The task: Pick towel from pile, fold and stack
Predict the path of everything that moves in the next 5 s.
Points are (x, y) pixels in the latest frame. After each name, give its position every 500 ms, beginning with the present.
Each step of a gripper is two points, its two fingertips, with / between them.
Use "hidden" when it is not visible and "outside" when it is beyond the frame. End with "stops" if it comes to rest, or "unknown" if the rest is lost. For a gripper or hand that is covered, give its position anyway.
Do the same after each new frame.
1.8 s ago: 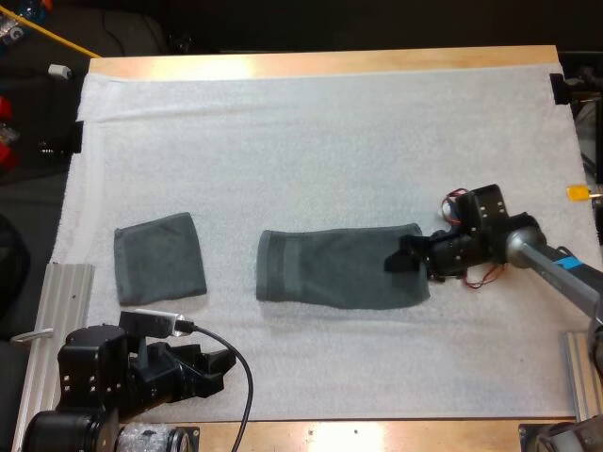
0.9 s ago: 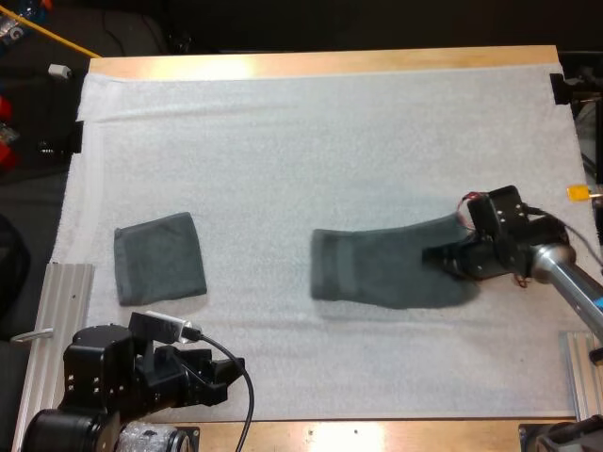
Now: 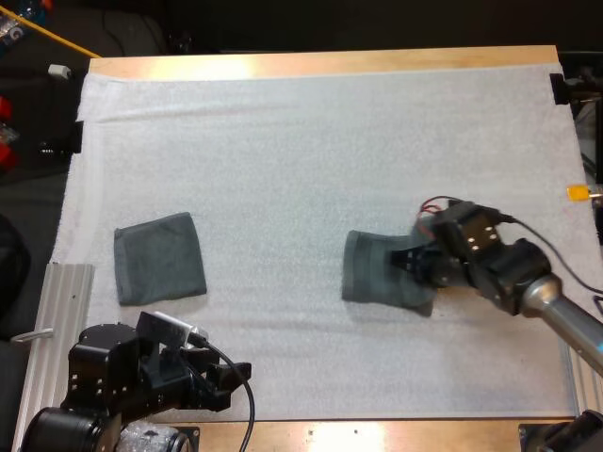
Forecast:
dark grey towel: (399, 267) (388, 271) (383, 271) (380, 272) stops
robot's left gripper: (221, 359)/(249, 365) (226, 364)/(253, 371) (225, 365)/(253, 372) (226, 363)/(253, 370) (226, 363)/(253, 371) (226, 363)/(253, 371) (226, 363)/(253, 371) (227, 345)/(255, 354) (242, 297)/(275, 296) (277, 277)/(306, 271) (314, 259)/(344, 249)
robot's right gripper: (411, 258)/(412, 258) (387, 271)/(388, 271) (357, 255)/(391, 254) (331, 263)/(364, 260) (317, 279)/(350, 276) (341, 255)/(377, 244) (411, 306)/(450, 290) (444, 347)/(481, 328) stops

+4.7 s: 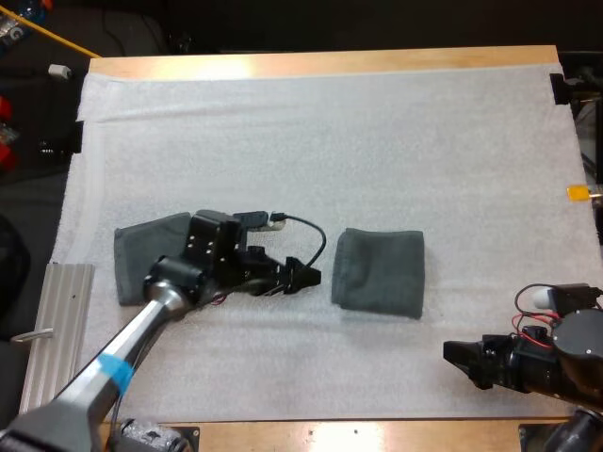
dark grey towel: (379, 272) (379, 272) (385, 273) (391, 273) (333, 258) (236, 238) (169, 238) (159, 246) (156, 249) (154, 252) (154, 253)
robot's left gripper: (295, 273)/(325, 265) (330, 262)/(360, 250) (348, 274)/(379, 261) (378, 290)/(410, 279) (375, 278)/(379, 277) (235, 241)/(239, 241) (172, 240)/(176, 239) (149, 247)/(154, 246) (107, 252)/(145, 249) (131, 255)/(166, 248) (151, 274)/(184, 266)

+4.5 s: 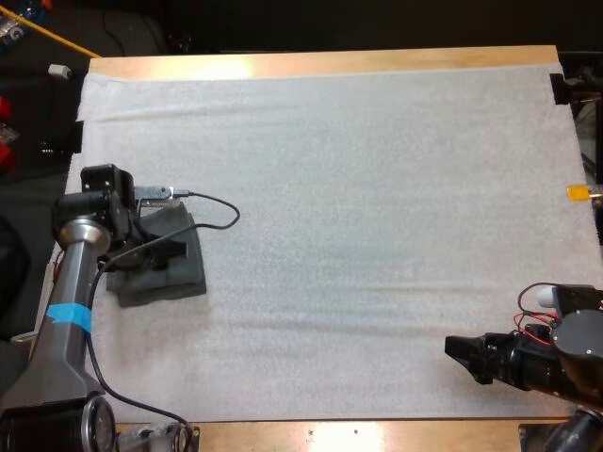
robot's left gripper: (131, 255)/(166, 248) (151, 274)/(184, 266) (124, 223)/(161, 214) (143, 226)/(183, 223) (138, 245)/(180, 244) (127, 256)/(171, 257) (95, 303)/(144, 304) (81, 395)/(132, 398) (80, 395)/(131, 398) (103, 332)/(151, 335) (125, 327)/(169, 330)
robot's right gripper: (445, 346)/(483, 328) (445, 346)/(483, 328) (441, 337)/(478, 318) (456, 283)/(503, 262) (502, 229)/(555, 216) (580, 257)/outside (559, 320)/outside (559, 364)/outside (586, 351)/outside (583, 317)/outside (567, 326)/outside

